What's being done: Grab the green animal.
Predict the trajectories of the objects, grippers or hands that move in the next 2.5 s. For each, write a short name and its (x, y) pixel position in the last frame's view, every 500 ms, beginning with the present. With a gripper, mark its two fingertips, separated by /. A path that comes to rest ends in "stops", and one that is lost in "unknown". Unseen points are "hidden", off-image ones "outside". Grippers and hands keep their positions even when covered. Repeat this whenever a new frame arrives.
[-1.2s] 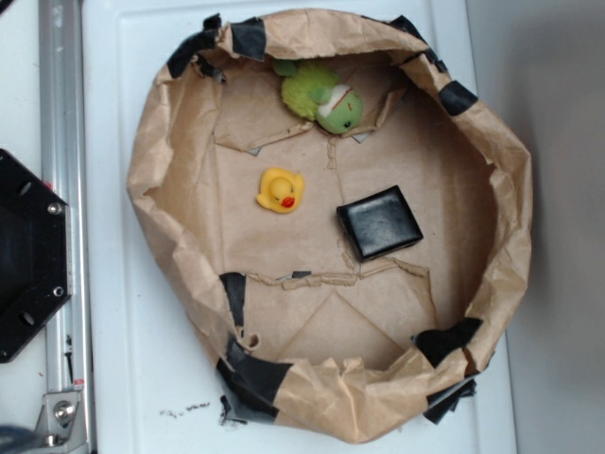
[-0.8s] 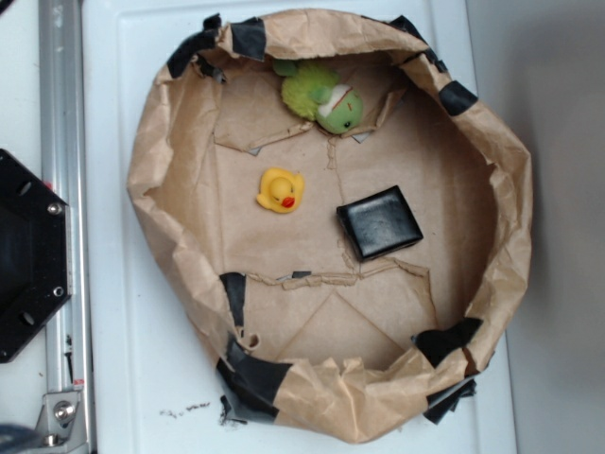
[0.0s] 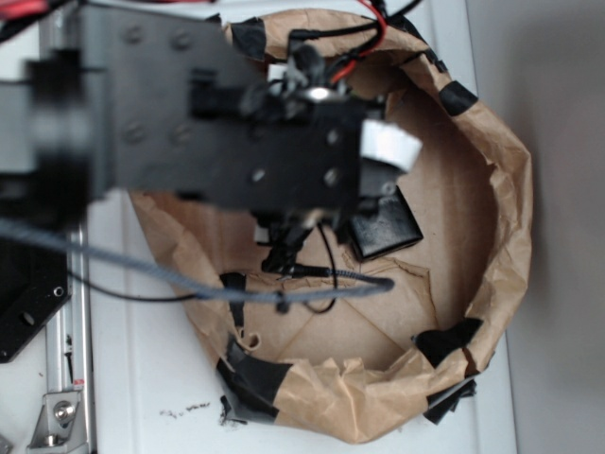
green plush animal: hidden hidden hidden (320, 99) (309, 105) (299, 110)
robot's right gripper: (301, 98)/(293, 193) (334, 87)/(314, 172) (352, 68)/(331, 151) (352, 39)/(329, 114) (341, 52)/(323, 106) (348, 104)/(325, 162)

